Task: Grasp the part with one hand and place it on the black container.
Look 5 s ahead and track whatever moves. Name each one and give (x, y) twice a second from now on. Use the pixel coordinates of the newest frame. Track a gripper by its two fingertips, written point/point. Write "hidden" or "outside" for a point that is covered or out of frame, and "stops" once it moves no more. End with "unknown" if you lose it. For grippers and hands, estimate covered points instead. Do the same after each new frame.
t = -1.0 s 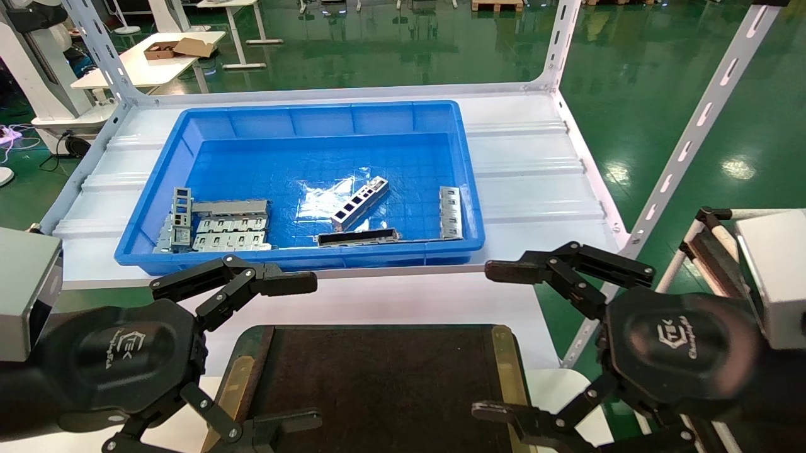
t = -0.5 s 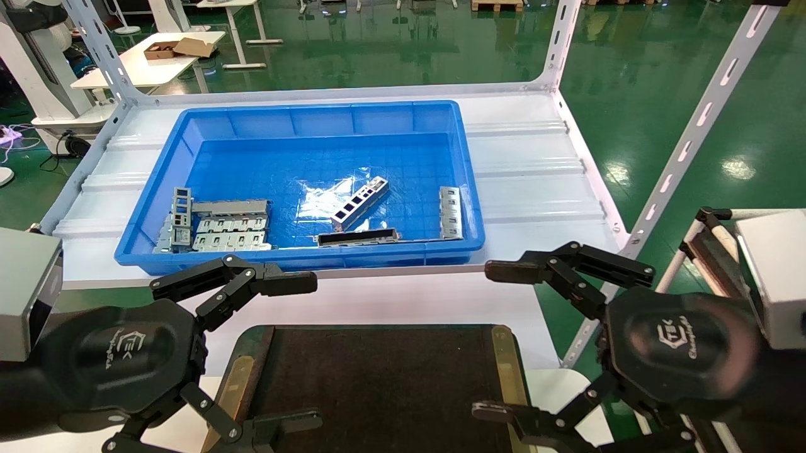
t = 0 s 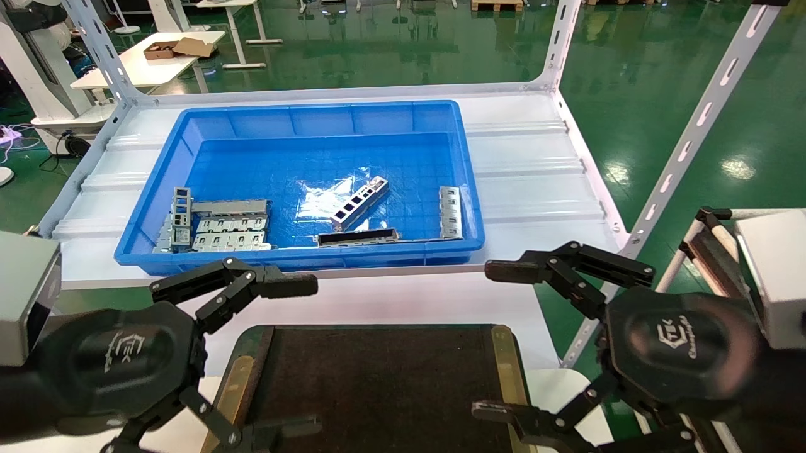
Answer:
perforated silver metal bracket: (360, 203) (360, 203) (360, 203) (360, 203) (360, 203) (360, 202) (360, 199) (394, 168) (439, 244) (460, 390) (441, 401)
robot's left gripper: (305, 402)/(303, 293) (351, 311)/(330, 241) (370, 215)/(338, 180) (383, 195)/(349, 169) (380, 205)/(349, 182) (365, 210)/(343, 194) (359, 201)/(350, 194) (390, 170)/(383, 164) (426, 247)/(421, 238) (444, 407)/(439, 394) (433, 416)/(426, 407)
robot's right gripper: (485, 409)/(485, 267) (485, 409)/(485, 267) (485, 409)/(485, 267) (485, 409)/(485, 267) (480, 403)/(481, 271) (466, 376)/(468, 288) (458, 345)/(459, 313) (457, 332)/(457, 324) stops

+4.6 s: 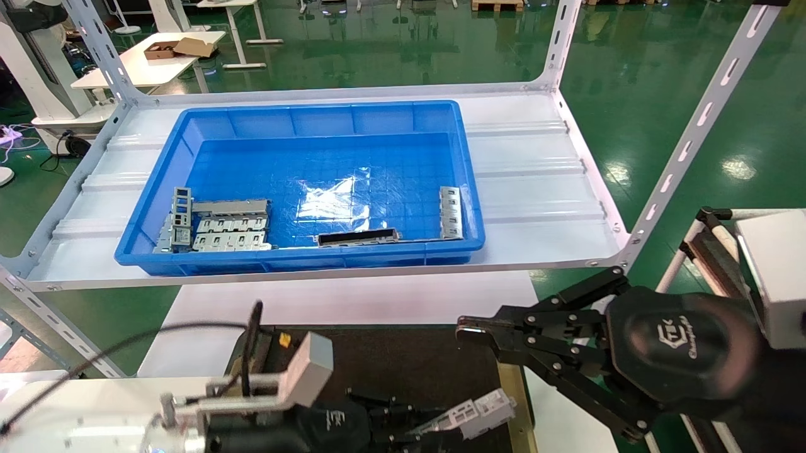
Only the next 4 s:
perforated silver metal bracket: (463, 422) (436, 396) (408, 370) (399, 364) (397, 368) (400, 373) (404, 376) stops
robot's left gripper: (444, 424)/(439, 410) (428, 407)/(420, 401) (407, 377)/(398, 375) (402, 370)/(394, 371) (400, 372)/(392, 373) (402, 377)/(393, 378) (410, 369)/(395, 369) (399, 382)/(369, 370) (364, 397)/(331, 370)
robot's right gripper: (457, 331)/(457, 325) (457, 331)/(457, 325) (457, 331)/(457, 325) (457, 331)/(457, 325) (457, 331)/(457, 325) (457, 332)/(457, 324) (458, 346)/(459, 311) (467, 378)/(469, 286) (480, 403)/(481, 271)

